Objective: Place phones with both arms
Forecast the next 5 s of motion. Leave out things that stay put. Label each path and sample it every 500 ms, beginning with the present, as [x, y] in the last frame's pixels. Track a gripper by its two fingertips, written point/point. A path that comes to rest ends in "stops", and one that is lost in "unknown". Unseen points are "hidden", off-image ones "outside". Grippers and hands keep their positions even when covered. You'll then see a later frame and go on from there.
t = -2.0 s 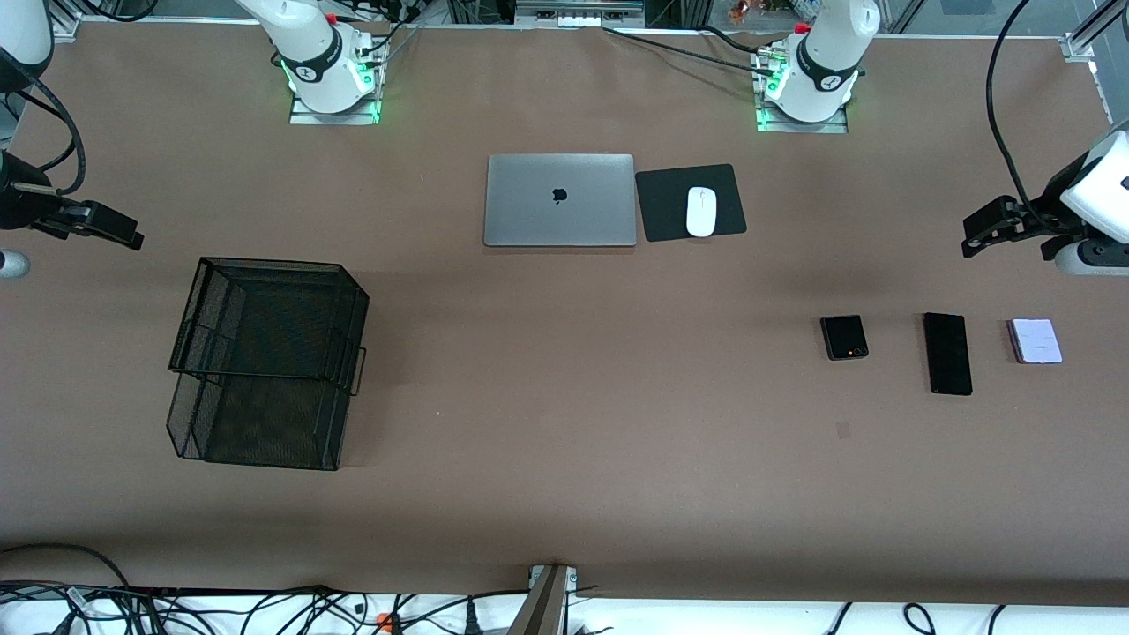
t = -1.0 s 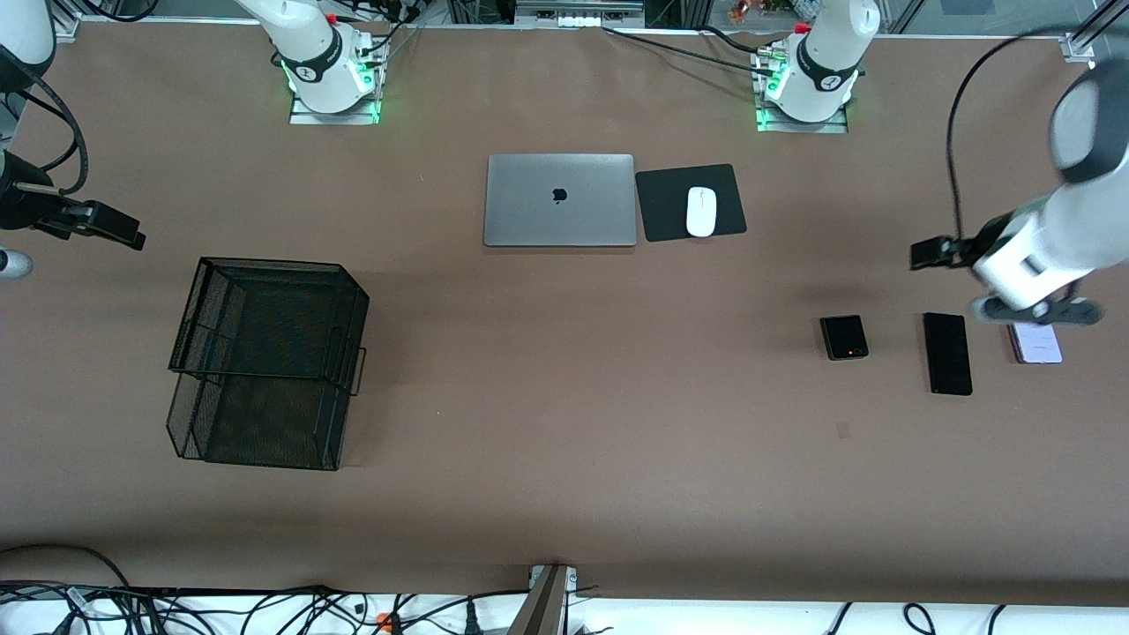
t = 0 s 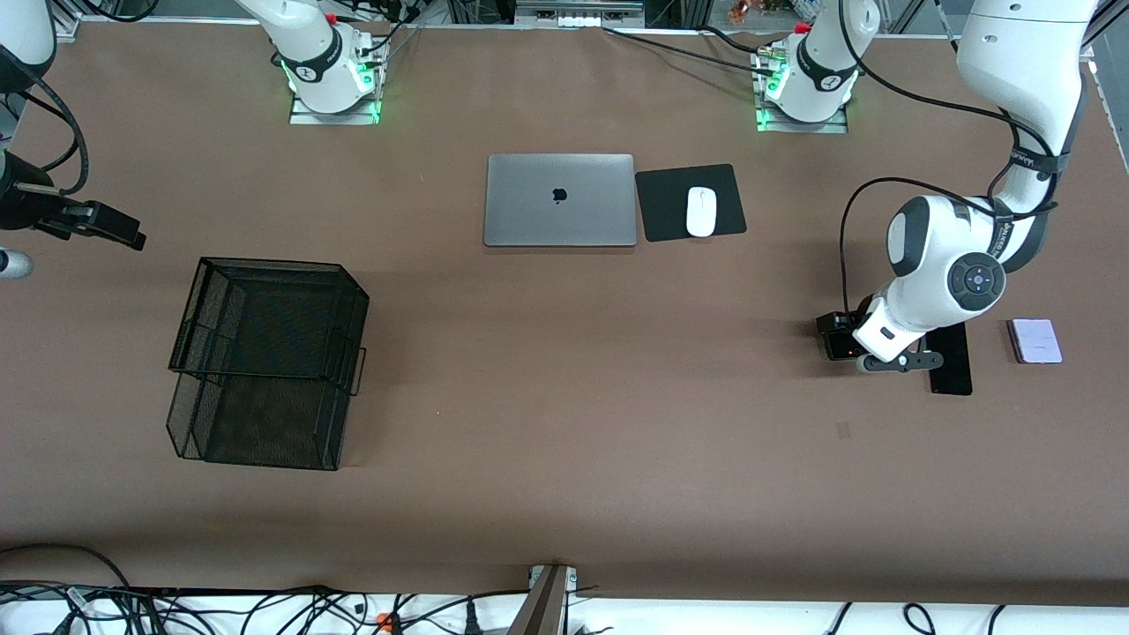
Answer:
small square black phone: [843, 337] [843, 337] [843, 337] [843, 337] [813, 332] [708, 315] [595, 308] [586, 315] [579, 321] stops
robot's left gripper: [823, 330]/[869, 327] [819, 332]/[864, 329] [816, 336]/[860, 333] [823, 336]/[867, 334] [819, 333]/[857, 332] [689, 302]/[728, 312] [563, 311]/[599, 318] [572, 320]/[615, 326] [700, 327]/[750, 326] [824, 327]/[878, 323] [922, 349]/[974, 347]
robot's right gripper: [73, 234]/[139, 244] [74, 234]/[140, 244] [74, 236]/[141, 246] [75, 236]/[141, 246] [75, 236]/[141, 246] [75, 236]/[141, 246] [76, 236]/[142, 246] [96, 241]/[163, 249] [237, 264]/[301, 268] [477, 273]/[532, 285] [552, 291]/[599, 306]

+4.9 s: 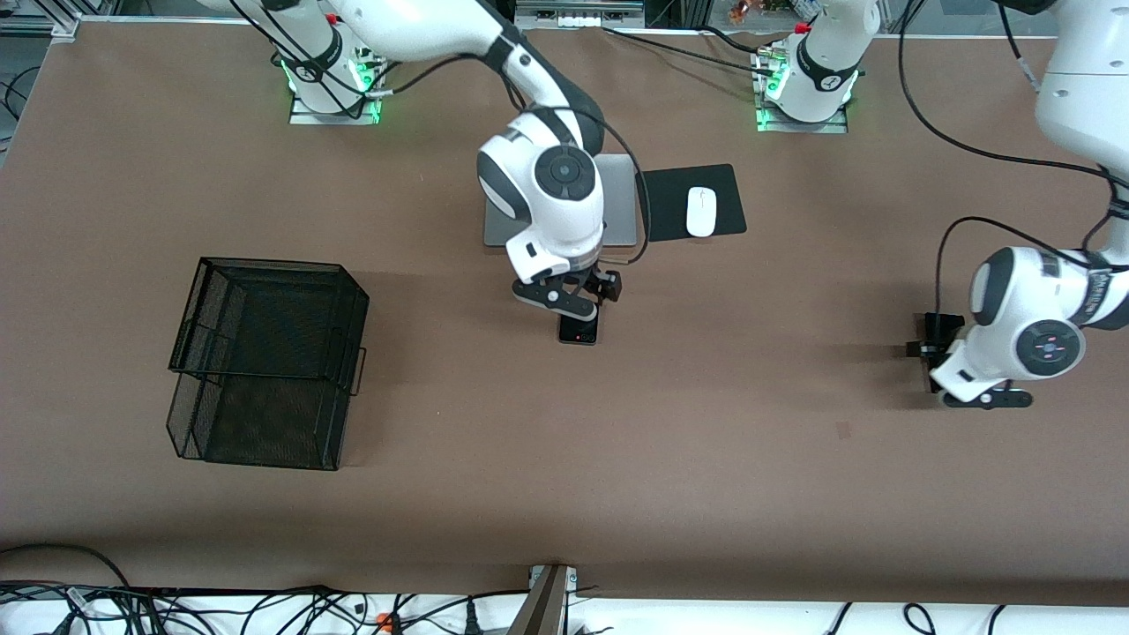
small square black phone: [579, 321] [579, 321] [579, 321] [579, 321] [579, 323] [557, 325] [438, 320] [319, 315] [218, 311] [226, 316] [234, 321]
long black phone: [947, 353] [947, 353] [948, 354] [949, 360] [945, 367] [863, 364] [768, 352] [674, 339] [593, 328] stops
robot's left gripper: [914, 348]/[966, 347] [928, 347]/[974, 347] [922, 344]/[965, 347] [929, 353]/[965, 357] [925, 354]/[965, 364] [849, 350]/[888, 361] [675, 327]/[712, 338] [576, 321]/[612, 323] [607, 322]/[654, 318] [785, 312]/[839, 305] [926, 315]/[979, 315]
robot's right gripper: [551, 287]/[598, 302] [564, 306]/[607, 318] [554, 316]/[598, 328] [554, 319]/[597, 330] [561, 316]/[604, 326] [557, 323]/[594, 331] [415, 311]/[463, 315] [210, 305]/[260, 300] [197, 313]/[240, 308] [194, 321]/[245, 317] [218, 313]/[275, 313]

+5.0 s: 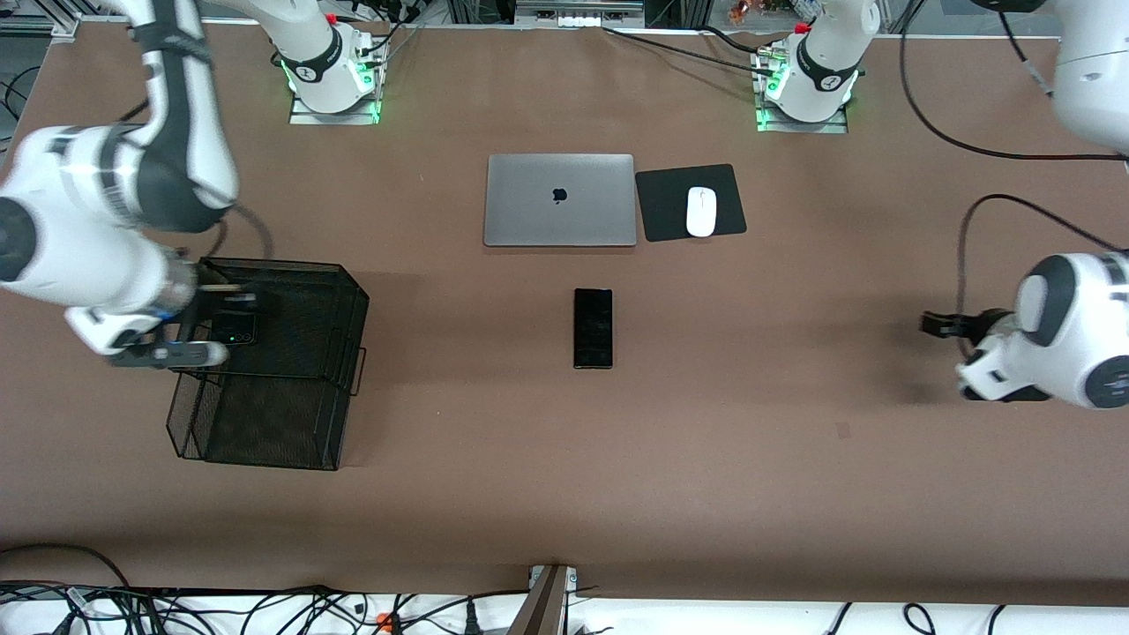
long black phone: [593, 328] [593, 328] [593, 328] [593, 328] [593, 328] [593, 329] [544, 325] [437, 316] [343, 308] [280, 303] [289, 313]
lavender square phone: hidden [1034, 340] [1034, 340] [1034, 340] [1034, 340] [1036, 342] [970, 342] [825, 337] [722, 333] hidden [582, 332]
robot's left gripper: [931, 316]/[984, 315] [1026, 338]/[1079, 341] [1026, 335]/[1074, 338] [1017, 336]/[1063, 340] [1012, 340]/[1051, 344] [1011, 342]/[1049, 347] [1015, 340]/[1060, 352] [867, 337]/[910, 354] [646, 333]/[685, 351] [570, 334]/[609, 341] [570, 330]/[616, 334]
robot's right gripper: [224, 313]/[281, 312] [404, 293]/[459, 301] [549, 298]/[599, 299] [563, 305]/[609, 303] [568, 315]/[612, 313] [571, 316]/[613, 314] [565, 315]/[604, 315] [474, 293]/[520, 294] [287, 279]/[335, 280] [254, 283]/[298, 283] [272, 293]/[314, 294]

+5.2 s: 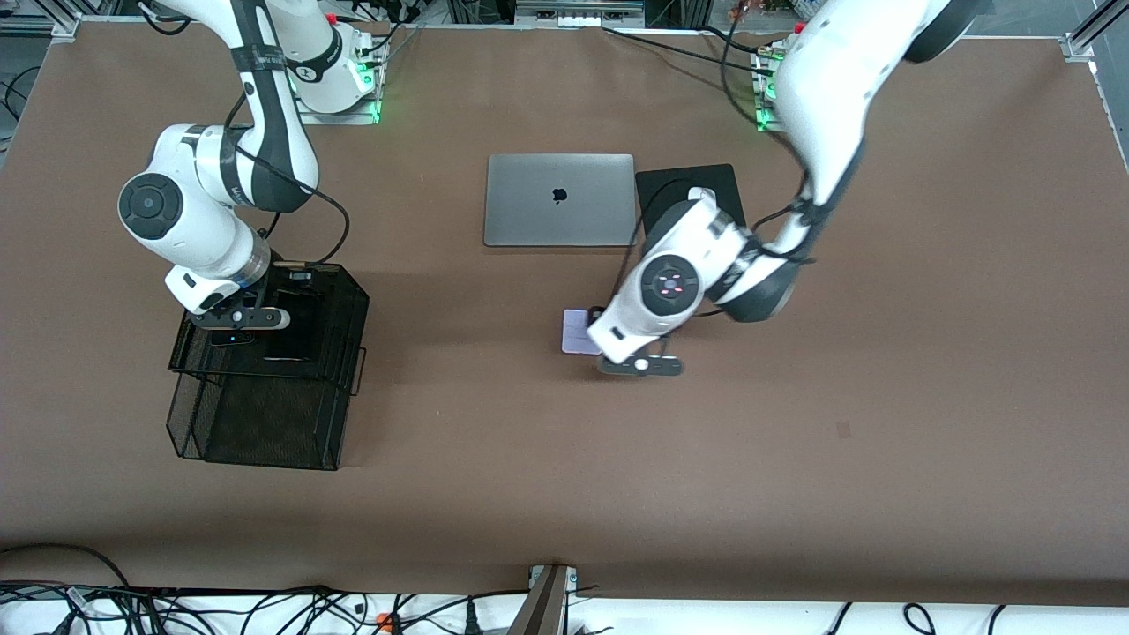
lavender square phone: [582, 332] [582, 332] [582, 332] [582, 332] [582, 332] [581, 332] [581, 332] [580, 319] hidden [246, 389] [237, 415]
robot's left gripper: [600, 324]/[649, 326] [753, 350]/[812, 348] [875, 315]/[944, 322] [980, 246]/[1055, 249] [957, 237]/[1030, 242] stops
robot's right gripper: [271, 296]/[318, 296] [266, 293]/[322, 290] [376, 279]/[433, 285] [520, 292]/[569, 308] [559, 312]/[602, 327] [560, 323]/[603, 336] [563, 328]/[601, 337] [548, 300]/[592, 311] [400, 310]/[454, 314] [214, 386]/[270, 376] [206, 428]/[254, 412]

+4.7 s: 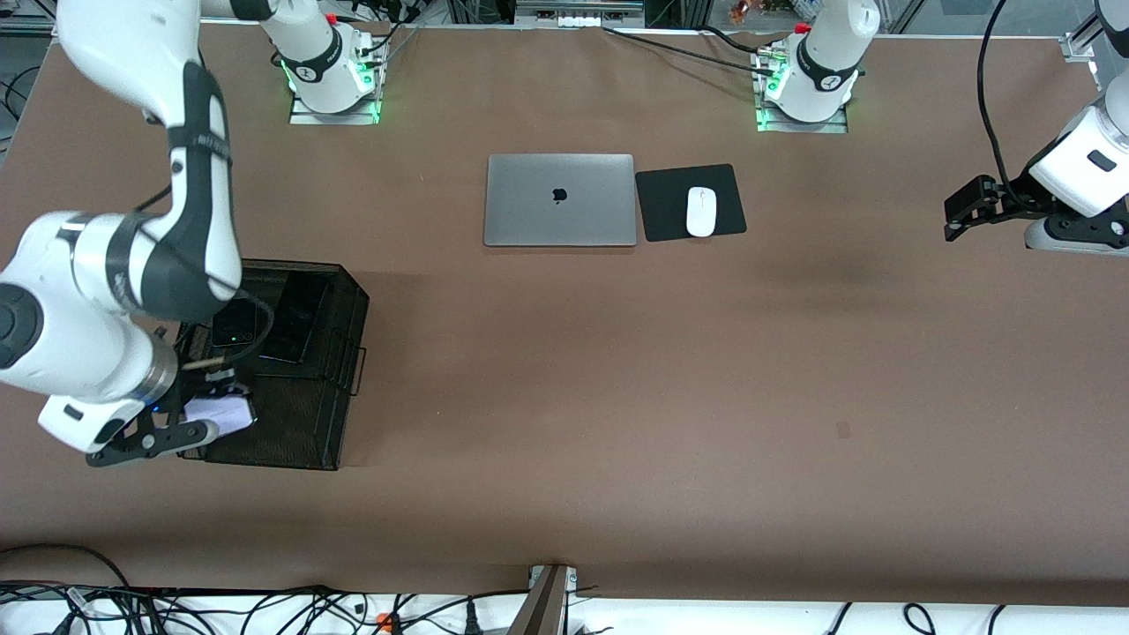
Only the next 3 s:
lavender square phone: [217, 409] [246, 418] [265, 423] stops
robot's right gripper: [189, 406]/[245, 394] [222, 429]/[268, 413] [241, 427]/[289, 411] [183, 398]/[235, 382] [130, 318]/[195, 304] [96, 256]/[165, 256] [85, 228]/[153, 230]

